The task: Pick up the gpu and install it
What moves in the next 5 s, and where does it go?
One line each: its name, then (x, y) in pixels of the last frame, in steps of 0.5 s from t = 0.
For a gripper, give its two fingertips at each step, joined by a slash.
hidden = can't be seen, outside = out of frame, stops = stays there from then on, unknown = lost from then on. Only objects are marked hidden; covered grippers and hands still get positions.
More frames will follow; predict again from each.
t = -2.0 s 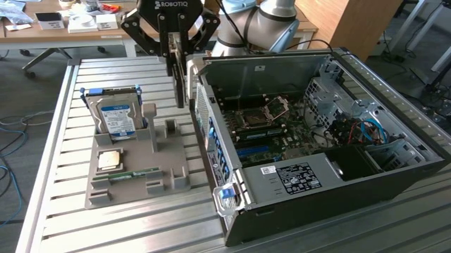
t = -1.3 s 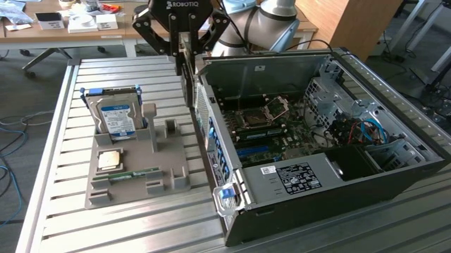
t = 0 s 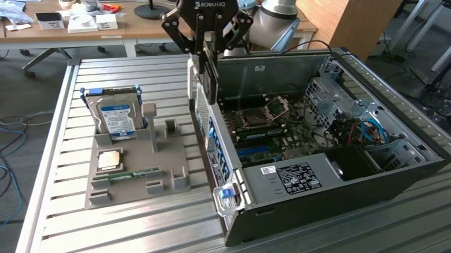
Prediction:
graphics card: (211, 71) (220, 71) (228, 71) (237, 70) (244, 70) (251, 69) (258, 69) (266, 68) (272, 67) (278, 66) (284, 66)
gripper: (210, 71)/(201, 71) (220, 70)/(211, 70) (228, 69)/(219, 70) (236, 68)/(227, 69) (244, 67)/(235, 68) (252, 67)/(243, 67) (259, 66)/(250, 67) (266, 65)/(258, 66) (273, 65)/(265, 65) (280, 64)/(272, 65) (286, 63)/(278, 64)

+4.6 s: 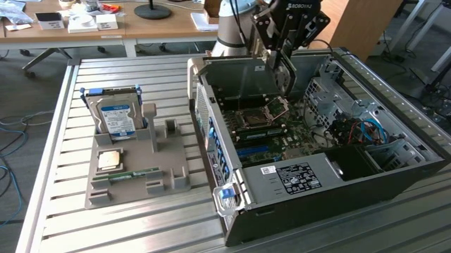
graphics card: (280, 66) (285, 66) (289, 65) (291, 65) (292, 65) (294, 65) (296, 65) (301, 65) (305, 64) (309, 64) (310, 64)
gripper: (281, 64)/(273, 65) (287, 63)/(279, 64) (293, 63)/(285, 64) (295, 63)/(287, 63) (295, 63)/(287, 63) (295, 63)/(287, 63) (298, 62)/(290, 63) (303, 62)/(295, 63) (309, 61)/(301, 62) (313, 61)/(305, 62) (316, 61)/(309, 61)

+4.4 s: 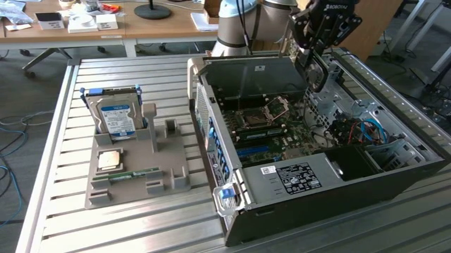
graphics card: (309, 64) (310, 64) (311, 64) (313, 63) (314, 63) (316, 63) (320, 62) (324, 62) stops
gripper: (312, 61)/(304, 62) (316, 61)/(308, 61) (317, 61)/(310, 61) (317, 61)/(310, 61) (317, 61)/(310, 61) (319, 60)/(312, 61) (324, 60)/(317, 61) (329, 60)/(322, 60) stops

